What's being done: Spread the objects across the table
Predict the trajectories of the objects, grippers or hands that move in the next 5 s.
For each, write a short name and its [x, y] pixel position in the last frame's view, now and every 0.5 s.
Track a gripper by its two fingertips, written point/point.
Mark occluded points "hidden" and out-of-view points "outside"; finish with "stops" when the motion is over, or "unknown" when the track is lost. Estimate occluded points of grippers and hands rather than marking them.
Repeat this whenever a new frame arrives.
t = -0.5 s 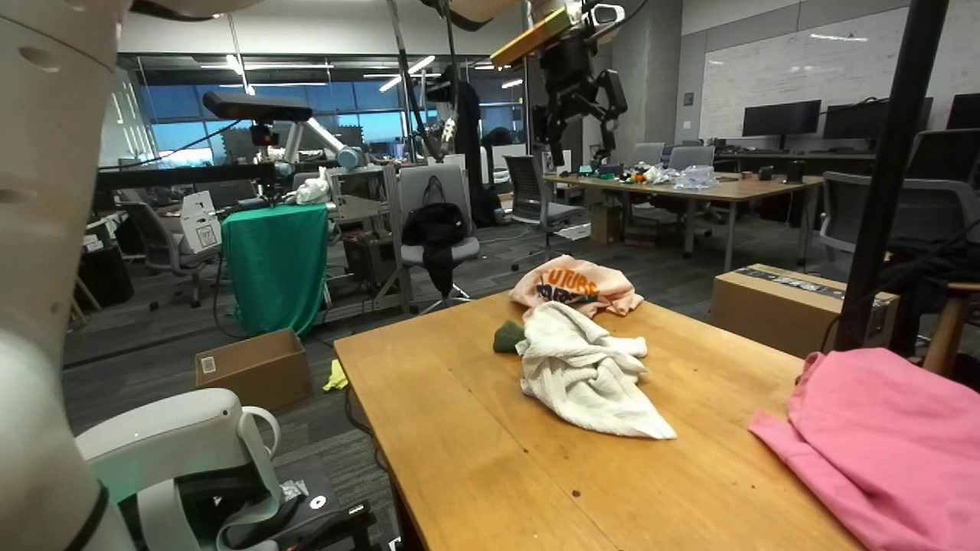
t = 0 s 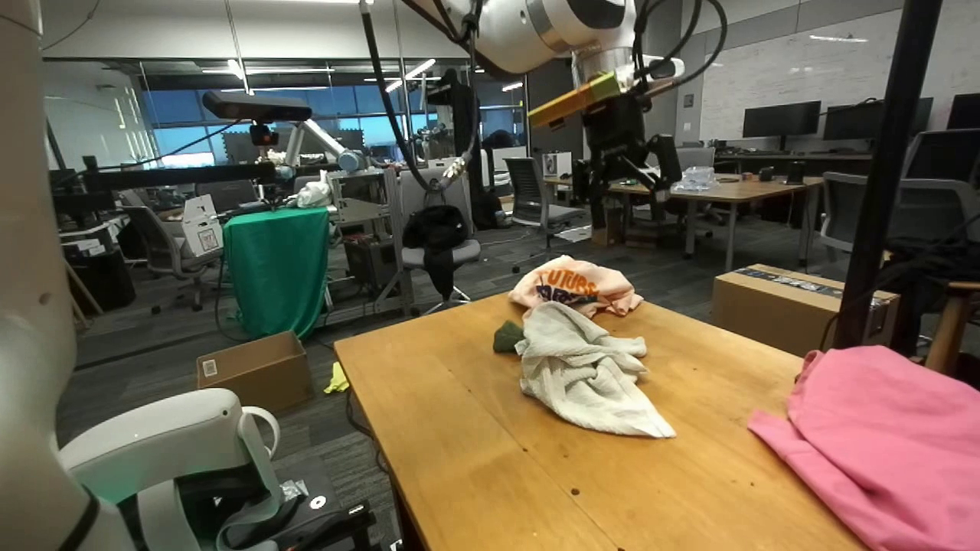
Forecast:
white towel: [585, 372] [585, 372] [585, 372] [585, 372] [585, 372] [585, 372] [585, 372] [586, 372] [586, 367] [586, 331] [581, 309]
gripper: [659, 222]/[604, 229] [667, 312]/[606, 306] [645, 286]/[584, 281] [615, 292]/[558, 285] [589, 318]/[535, 309] [585, 326]/[532, 316] [585, 329]/[546, 323] [574, 329]/[566, 327] [586, 309]/[580, 309] [596, 257]/[591, 257] [594, 225]/[588, 226]

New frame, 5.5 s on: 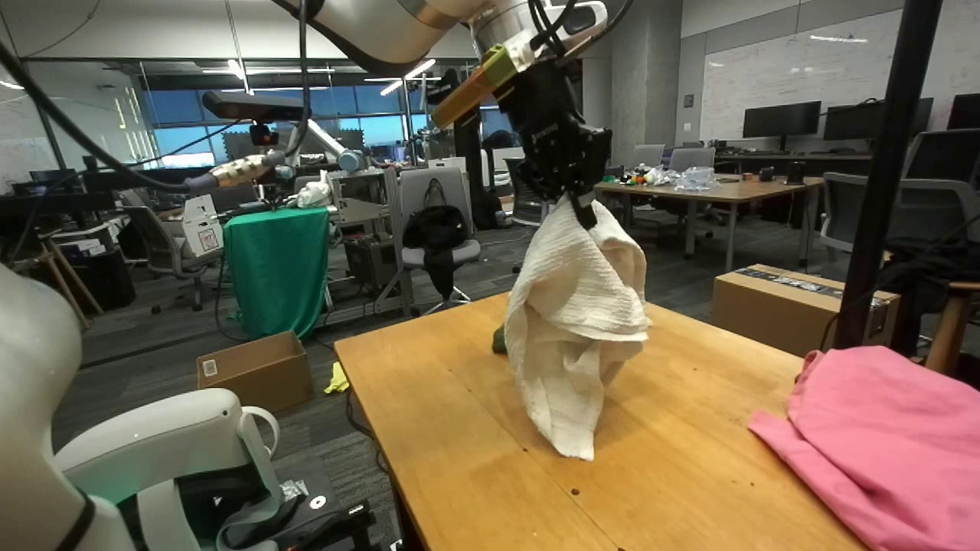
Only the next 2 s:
white towel: [574, 318] [544, 353] [534, 402] [548, 465] [548, 465]
gripper: [591, 226]/[585, 228] [563, 263]/[558, 263] [547, 299]/[530, 297] [550, 293]/[505, 289] [524, 214]/[476, 228]

